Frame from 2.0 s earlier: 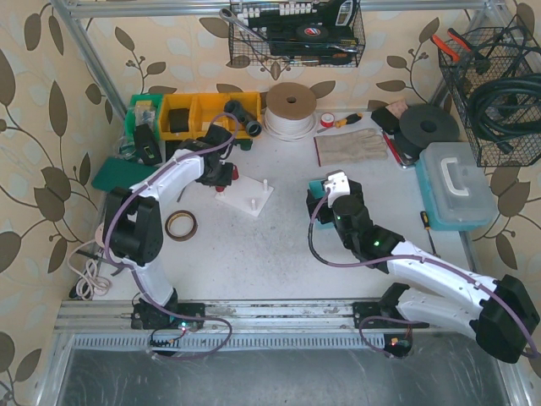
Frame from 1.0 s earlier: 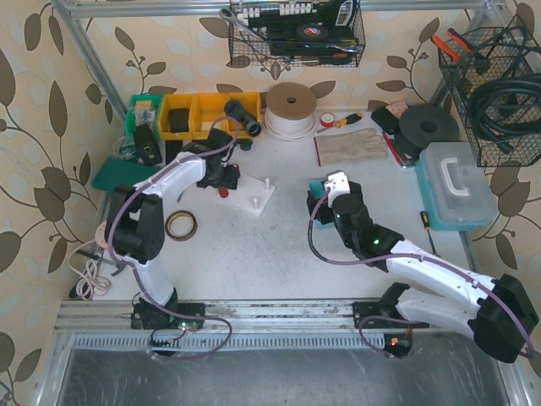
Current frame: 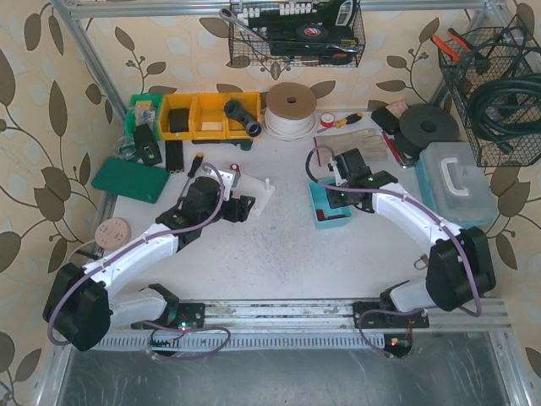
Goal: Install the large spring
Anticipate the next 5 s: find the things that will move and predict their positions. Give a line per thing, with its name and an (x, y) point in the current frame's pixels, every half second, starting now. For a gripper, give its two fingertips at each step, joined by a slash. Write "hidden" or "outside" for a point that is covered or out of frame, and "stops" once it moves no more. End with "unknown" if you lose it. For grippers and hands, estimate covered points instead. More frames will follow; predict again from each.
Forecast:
large red spring: (320, 216) (320, 216) (320, 216) (324, 215) (324, 215) (324, 215) (324, 214) (326, 211) (325, 201) hidden (309, 183)
robot's left gripper: (231, 193)/(253, 199) (226, 187)/(249, 193) (227, 187)/(250, 194) (226, 186)/(249, 194) (226, 186)/(249, 194) (225, 186)/(248, 193) (223, 185)/(247, 192) (223, 185)/(247, 192) (222, 185)/(246, 192) (220, 185)/(246, 192) (232, 189)/(249, 192)
robot's right gripper: (328, 197)/(344, 193) (324, 204)/(339, 200) (319, 210)/(335, 205) (318, 209)/(333, 204) (318, 194)/(332, 190) (320, 207)/(335, 202) (317, 217)/(334, 210) (321, 212)/(328, 210) (321, 198)/(328, 195) (323, 187)/(331, 184) (300, 195)/(306, 189)

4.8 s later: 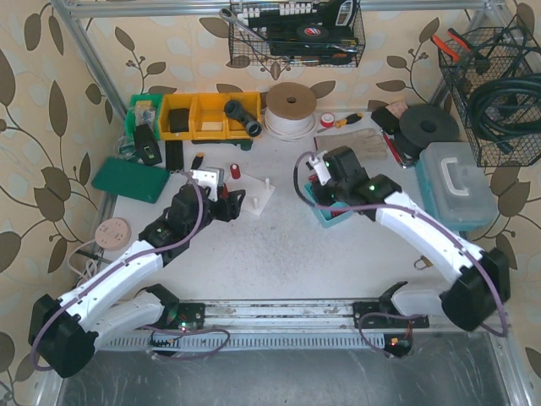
large red spring: (315, 180) (297, 189) (278, 198) (261, 206) hidden hidden hidden hidden hidden hidden hidden
robot's left gripper: (223, 188)/(244, 192) (251, 195)/(264, 198) (261, 202)/(274, 206) (265, 206)/(270, 207) (258, 196)/(265, 198) (255, 177)/(263, 179) (263, 175)/(271, 177) (265, 170)/(273, 173) (265, 170)/(273, 172) (264, 173)/(272, 175) (264, 179)/(271, 182)
robot's right gripper: (313, 188)/(320, 183) (279, 213)/(284, 206) (267, 214)/(272, 206) (266, 215)/(271, 207) (277, 212)/(299, 188) (316, 197)/(348, 186) stops

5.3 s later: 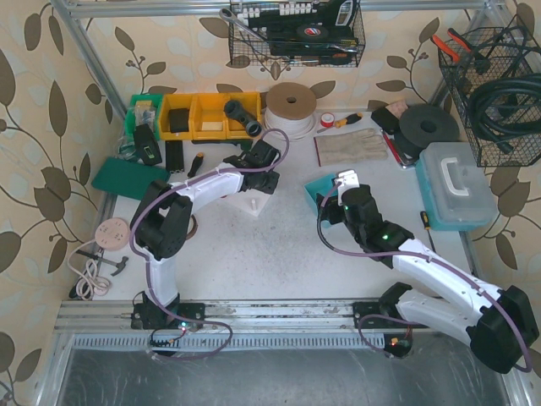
large red spring: hidden hidden (339, 212) (338, 213) (336, 214) (336, 214) (336, 214) (336, 214) (336, 214) (322, 218) (321, 217)
robot's left gripper: (261, 179)/(273, 183) (251, 169)/(272, 175) (232, 189)/(254, 194) (229, 186)/(252, 192) (228, 186)/(251, 191) (228, 185)/(251, 192) (227, 185)/(250, 191) (226, 186)/(250, 192) (228, 188)/(251, 194) stops
robot's right gripper: (319, 195)/(351, 186) (323, 193)/(354, 186) (332, 198)/(348, 195) (327, 207)/(342, 203) (316, 214)/(334, 209) (324, 212)/(330, 210) (325, 191)/(328, 190) (331, 189)/(345, 184) (333, 196)/(341, 194) (334, 201)/(338, 201) (337, 192)/(349, 194)

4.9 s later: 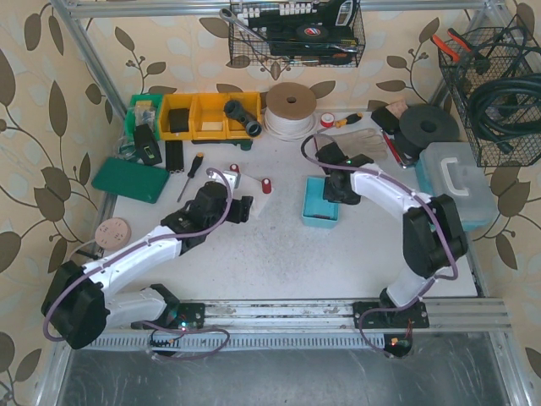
large red spring: (321, 217) (321, 217) (321, 217) (321, 217) (321, 217) (321, 217) (325, 216) (329, 215) stops
robot's left gripper: (227, 193)/(251, 199) (214, 183)/(246, 188) (221, 191)/(250, 198) (214, 190)/(243, 192) (213, 190)/(243, 196) (210, 192)/(239, 201) (209, 195)/(238, 205) (209, 193)/(238, 203) (212, 190)/(240, 201) stops
robot's right gripper: (336, 197)/(346, 198) (329, 183)/(342, 181) (316, 191)/(326, 188) (324, 201)/(335, 199) (324, 211)/(334, 205) (314, 214)/(324, 205) (312, 222)/(322, 212) (322, 209)/(331, 200) (326, 202)/(336, 195) (321, 211)/(333, 206) (326, 216)/(336, 213)

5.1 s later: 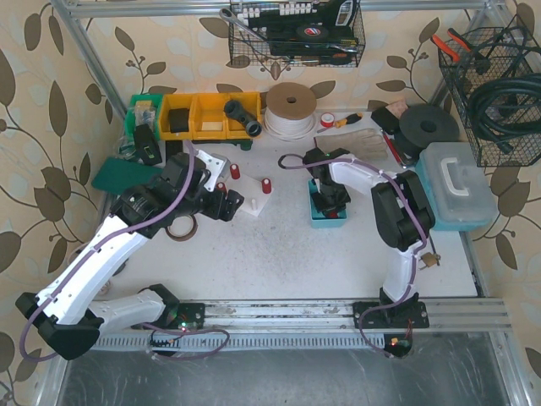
large red spring: (333, 213) hidden hidden (288, 188) (279, 192) (277, 193) (276, 192) hidden hidden (252, 196) (253, 201)
robot's left gripper: (214, 189)/(243, 200) (205, 186)/(238, 194) (226, 190)/(246, 190) (246, 186)/(266, 187) (268, 189)/(285, 191) (276, 194)/(288, 195) (277, 194)/(284, 195) (253, 186)/(262, 188) (249, 191)/(258, 194) (249, 190)/(258, 192) (250, 197)/(258, 199)
robot's right gripper: (327, 215)/(335, 212) (325, 201)/(333, 198) (308, 188)/(315, 184) (286, 193)/(291, 185) (279, 197)/(284, 189) (278, 201)/(283, 193) (278, 204)/(288, 190) (301, 217)/(328, 194) (309, 220)/(337, 201) stops

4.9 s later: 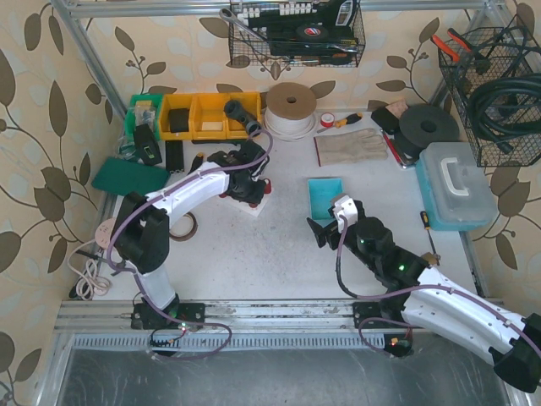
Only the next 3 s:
robot's left gripper: (249, 197)/(258, 199) (249, 202)/(261, 205) (235, 178)/(260, 183) (206, 166)/(234, 174) (152, 188)/(181, 188) (150, 193)/(178, 190) (150, 199)/(177, 196)
robot's right gripper: (309, 219)/(337, 200) (309, 219)/(337, 200) (317, 202)/(350, 188) (360, 175)/(396, 171) (362, 182)/(396, 178) (354, 178)/(386, 170) (358, 186)/(389, 182)

